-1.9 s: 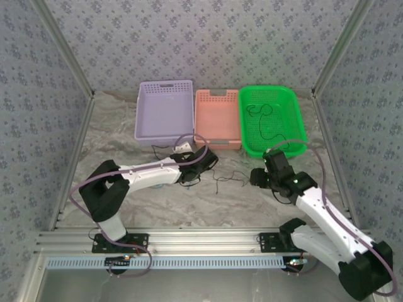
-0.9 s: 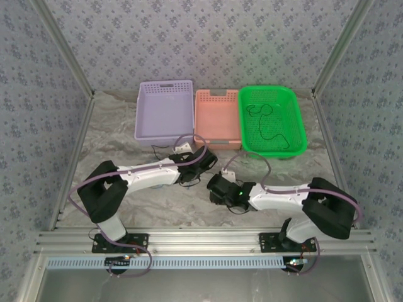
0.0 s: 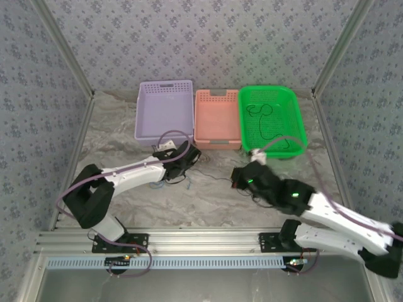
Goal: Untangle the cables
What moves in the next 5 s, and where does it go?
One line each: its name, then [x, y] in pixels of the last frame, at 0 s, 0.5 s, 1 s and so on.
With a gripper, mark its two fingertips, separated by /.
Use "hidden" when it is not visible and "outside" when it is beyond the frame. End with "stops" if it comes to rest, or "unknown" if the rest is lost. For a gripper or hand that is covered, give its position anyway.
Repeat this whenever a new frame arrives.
black cable: [220, 179] [251, 138] [277, 126] [278, 108] [290, 112] [273, 121] [270, 125] [269, 126] stops
robot's left gripper: [181, 163]/[181, 163] [191, 172]/[191, 172] [220, 183]/[220, 183] [245, 157]/[245, 157] [261, 137]/[261, 137] [256, 141]/[267, 141] [233, 133]/[245, 131] [190, 146]/[201, 142] [143, 167]/[153, 161] [136, 190]/[146, 182] [144, 184]/[151, 178]
robot's right gripper: [233, 172]/[234, 172] [293, 74]/[293, 74] [310, 29]/[311, 29] [309, 23]/[309, 23] [307, 26]/[308, 27] [279, 70]/[279, 70] [272, 87]/[272, 87] [267, 99]/[276, 106] [244, 108]/[254, 111] [190, 183]/[201, 178] [184, 179]/[192, 176]

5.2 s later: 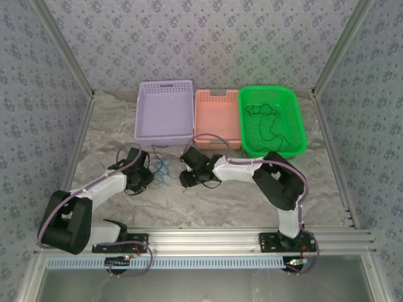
blue cable: [169, 174] [176, 170] [196, 165] [205, 160] [271, 142] [292, 160] [215, 159] [200, 168] [229, 171] stops
robot's left gripper: [145, 183]/[148, 179] [141, 179]/[141, 179] [140, 179]/[140, 179] [141, 178]/[141, 178] [137, 177]/[137, 177] [140, 175]/[149, 169] [135, 165]/[148, 155] [144, 171]/[156, 164] [163, 184]/[175, 181] [178, 174]/[193, 168] [179, 168]/[192, 162]
robot's right gripper: [184, 181]/[190, 178] [205, 173]/[205, 173] [259, 151]/[260, 151] [275, 142]/[276, 142] [301, 132]/[301, 133] [290, 130]/[291, 130] [238, 129]/[238, 129] [244, 151]/[244, 151] [261, 162]/[262, 162] stops

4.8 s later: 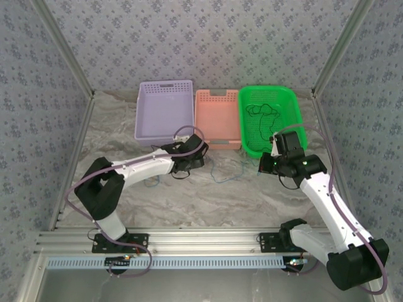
blue cable: [229, 171] [229, 171] [229, 171] [215, 170] [194, 162] [193, 167] [188, 172] [185, 159] [183, 146] [180, 132] [191, 125]
robot's left gripper: [183, 162]/[197, 159] [188, 173]/[199, 160] [195, 165]/[197, 156] [180, 153]/[180, 153] [155, 118]/[155, 118] [158, 141]/[158, 141] [157, 142]/[157, 142] [156, 143]/[156, 143] [156, 143]/[156, 143] [169, 108]/[169, 108] [200, 78]/[200, 78]
robot's right gripper: [262, 163]/[263, 163] [261, 163]/[262, 163] [261, 165]/[262, 165] [258, 167]/[258, 167] [233, 183]/[234, 183] [219, 184]/[227, 180] [218, 177]/[228, 174] [199, 204]/[208, 199] [187, 203]/[191, 200] [194, 198]/[194, 197] [214, 151]/[214, 151]

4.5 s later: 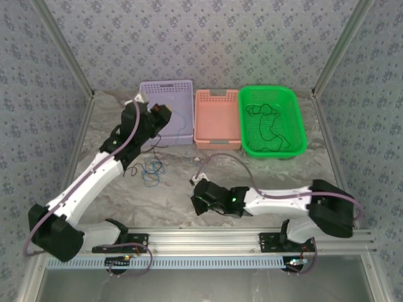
blue cable: [180, 132] [191, 125] [202, 118] [210, 115] [212, 119] [214, 121] stops
blue cable: [152, 174] [152, 174] [152, 174] [152, 174] [152, 174] [152, 174] [152, 174] [152, 174] [152, 174] [155, 173] [170, 170]
blue cable: [154, 169] [154, 169] [154, 169] [154, 169] [154, 169] [154, 169] [154, 169] [154, 169] [154, 169] [158, 168] [177, 162]
robot's left gripper: [168, 109]/[168, 109] [200, 78]/[200, 78] [208, 76]/[208, 76] [212, 85]/[214, 84] [207, 97]/[216, 93] [182, 91]/[193, 86] [142, 156]/[150, 151] [128, 182]/[136, 174] [134, 178]/[142, 169] [138, 177]/[139, 176] [137, 176]/[137, 176]
robot's right gripper: [194, 198]/[194, 198] [214, 151]/[214, 151] [217, 127]/[217, 127] [216, 132]/[216, 132] [214, 129]/[222, 129] [218, 119]/[227, 119] [178, 173]/[186, 169] [160, 173]/[168, 170] [162, 169]/[168, 167] [165, 168]/[166, 167] [188, 158]/[189, 157]

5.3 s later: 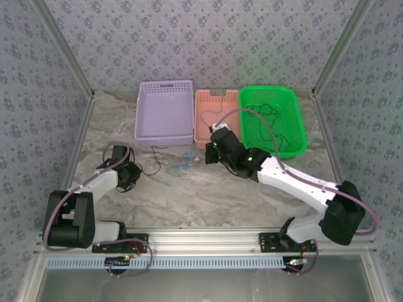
blue cable: [179, 168] [196, 164] [212, 160] [265, 143] [208, 145] [198, 170] [201, 181] [202, 181] stops
blue cable: [189, 159] [205, 158] [221, 156] [272, 138] [242, 133] [233, 161] [233, 174] stops
thin yellow cable: [154, 169] [156, 176] [157, 183] [148, 175] [146, 173] hidden [146, 173] [146, 173] hidden hidden hidden
robot's left gripper: [135, 177]/[135, 177] [134, 177]/[134, 177] [133, 178]/[133, 178] [134, 177]/[134, 177] [129, 158]/[139, 148] [146, 166]/[156, 160] [181, 180]/[188, 179] [186, 179]/[193, 177] [184, 176]/[192, 176] [187, 177]/[194, 178] [190, 176]/[195, 177]
robot's right gripper: [209, 146]/[210, 146] [249, 139]/[250, 139] [279, 140]/[279, 140] [298, 124]/[299, 124] [266, 125]/[267, 125] [250, 170]/[250, 170] [252, 168]/[252, 168] [256, 168]/[256, 168] stops

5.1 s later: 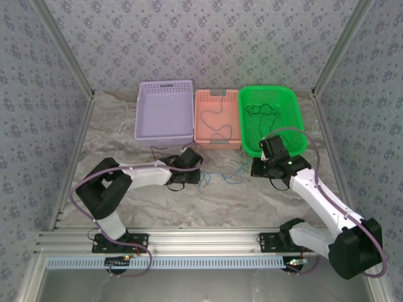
blue cable: [205, 179] [207, 176] [169, 159] [171, 159] [174, 160] [178, 160] [181, 161] [183, 156] [189, 156] stops
blue cable: [235, 174] [236, 172] [244, 174] [247, 176] [248, 176] [248, 175] [248, 175] [248, 174] hidden [248, 174] [248, 174]
robot's left gripper: [192, 175]/[197, 176] [193, 175]/[193, 175] [154, 156]/[154, 156] [156, 156]/[156, 156] [166, 157]/[166, 157] [171, 158]/[171, 158] [171, 158]/[171, 158] [176, 147]/[176, 147] [176, 146]/[176, 146] stops
robot's right gripper: [256, 168]/[256, 168] [258, 167]/[258, 167] [266, 165]/[267, 165] [257, 169]/[264, 171] [221, 158]/[233, 160] [186, 160]/[194, 165] [189, 163]/[190, 163] [186, 172]/[187, 173] [199, 157]/[206, 165] [193, 153]/[198, 160] [191, 147]/[194, 154]

